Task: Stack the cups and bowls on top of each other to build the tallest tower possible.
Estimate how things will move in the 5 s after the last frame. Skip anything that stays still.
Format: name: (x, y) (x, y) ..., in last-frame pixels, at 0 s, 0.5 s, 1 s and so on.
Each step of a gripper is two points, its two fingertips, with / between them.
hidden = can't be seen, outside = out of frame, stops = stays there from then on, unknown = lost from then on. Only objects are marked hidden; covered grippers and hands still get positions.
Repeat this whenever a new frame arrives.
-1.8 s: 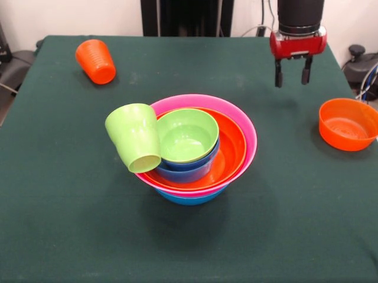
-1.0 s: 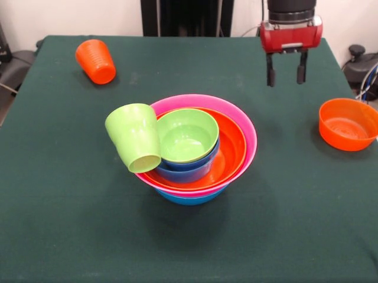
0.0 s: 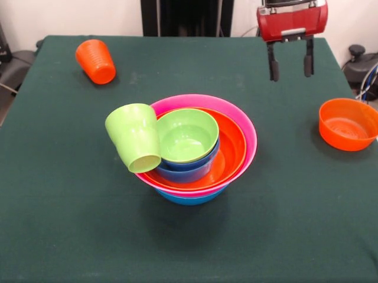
gripper: (310, 75)/(284, 78) (318, 73)/(293, 77) (307, 52)/(284, 56) (290, 43)/(269, 47) (298, 40)/(277, 45) (319, 42)/(296, 48) (367, 52)/(342, 59) outside/(362, 76) outside/(361, 91) (371, 117)/(343, 123) (331, 141)/(306, 145)

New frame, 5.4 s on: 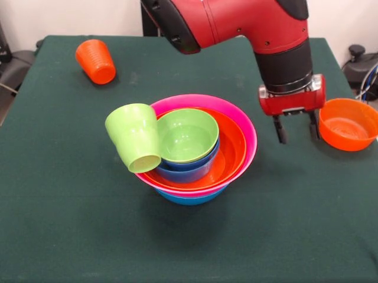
gripper: (315, 139)/(291, 142) (326, 132)/(301, 135) (345, 112)/(317, 117) (357, 102)/(329, 108) (347, 103)/(320, 109) (333, 109)/(307, 114) (341, 114)/(316, 119) (359, 116)/(335, 122) (357, 117)/(333, 124) (347, 120)/(324, 126) (341, 122)/(318, 129)

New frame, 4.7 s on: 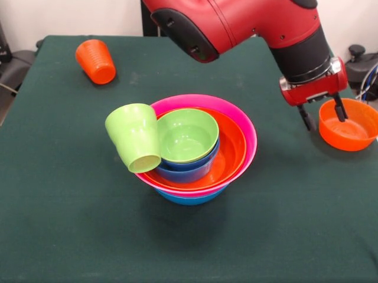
gripper: (343, 120)/(319, 127) (341, 126)/(317, 133) (340, 147)/(316, 153) (338, 150)/(314, 155) (337, 145)/(314, 150) (345, 116)/(319, 123) (353, 93)/(326, 100) (356, 74)/(329, 83) (355, 59)/(328, 67) (353, 51)/(328, 60) (352, 68)/(328, 75)

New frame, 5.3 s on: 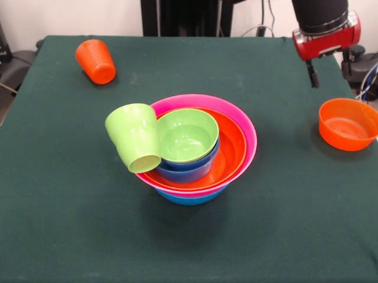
small orange bowl: (349, 124) (349, 124) (349, 124) (349, 124) (349, 124) (349, 124) (349, 124) (349, 124) (349, 124) (345, 125) (341, 125)
gripper: (347, 78)/(323, 85) (336, 90)/(314, 96) (321, 102)/(299, 107) (322, 112)/(300, 117) (335, 111)/(313, 117) (358, 105)/(335, 112) (371, 104)/(349, 111) (368, 108)/(346, 115) (360, 115)/(337, 121) (354, 120)/(332, 125) (349, 123)/(327, 128)

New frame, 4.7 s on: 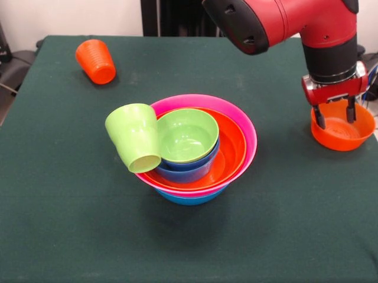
small orange bowl: (343, 125) (340, 126) (338, 126) (338, 126) (338, 126) (338, 126) (338, 126) (338, 126) (340, 126) (345, 126) (353, 125)
gripper: (352, 121)/(329, 127) (350, 123)/(327, 128) (351, 123)/(328, 128) (354, 121)/(329, 126) (349, 121)/(325, 126) (342, 123)/(317, 128) (334, 124)/(310, 129) (333, 128)/(310, 132) (335, 128)/(313, 133) (330, 131)/(319, 133) (329, 132)/(329, 132)

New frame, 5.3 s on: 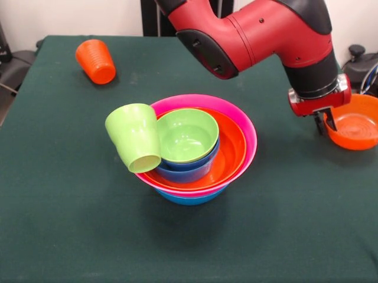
small orange bowl: (355, 121) (357, 114) (357, 92) (354, 51) (323, 26) (293, 19) (252, 23) (224, 31) (217, 38) (216, 54) (216, 67)
gripper: (330, 132)/(330, 132) (333, 132)/(333, 132) (330, 113)/(330, 113) (327, 72)/(327, 72) (296, 35)/(296, 35) (262, 21)/(262, 21) (233, 21)/(233, 21) (191, 27)/(191, 27) (181, 35)/(181, 35) (183, 46)/(183, 46) (183, 65)/(183, 65)

